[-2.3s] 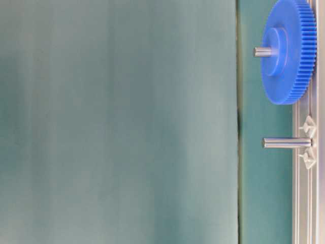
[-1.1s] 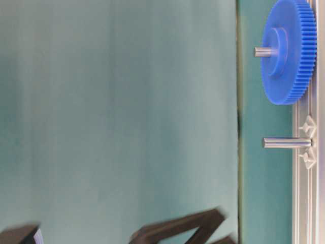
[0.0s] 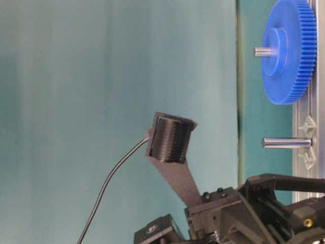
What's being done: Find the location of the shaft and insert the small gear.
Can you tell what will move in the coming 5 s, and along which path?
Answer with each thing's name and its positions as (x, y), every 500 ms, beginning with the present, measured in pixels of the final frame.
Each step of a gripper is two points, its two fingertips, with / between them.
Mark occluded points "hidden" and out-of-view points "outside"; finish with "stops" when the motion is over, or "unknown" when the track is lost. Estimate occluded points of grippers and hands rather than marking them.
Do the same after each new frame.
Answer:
small blue gear: hidden hidden hidden hidden hidden (324, 157) (289, 151) (252, 145) (263, 144) (262, 142) (262, 142)
black robot gripper: (324, 203)/(324, 189) (324, 197)/(324, 184) (324, 191)/(324, 179) (324, 188)/(324, 177) (324, 181)/(322, 169) (324, 167)/(316, 154) (288, 157)/(279, 148) (249, 147)/(241, 142) (261, 145)/(252, 140) (261, 142)/(251, 138) (260, 142)/(251, 138)

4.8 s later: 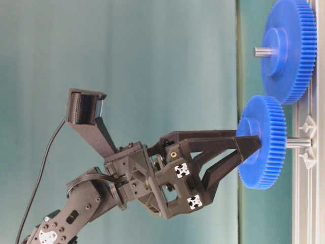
small blue gear: (262, 142) (262, 142) (261, 142) (261, 142) (261, 142) (261, 143) (261, 143) (262, 143) (263, 143) (287, 143) (299, 143)
black robot gripper: (261, 142)/(251, 137) (260, 142)/(251, 138) (237, 136)/(229, 133) (167, 120)/(162, 120) (183, 137)/(180, 135) (231, 153)/(228, 151) (241, 159)/(238, 157) (238, 149)/(235, 146) (235, 138)/(232, 136) (225, 133)/(221, 130) (209, 146)/(204, 142)

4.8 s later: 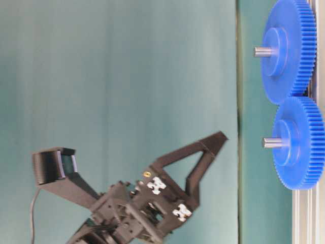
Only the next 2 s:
black robot gripper: (226, 137)/(222, 134) (181, 159)/(176, 155) (160, 185)/(153, 180) (152, 207)/(144, 201) (150, 211)/(143, 206)

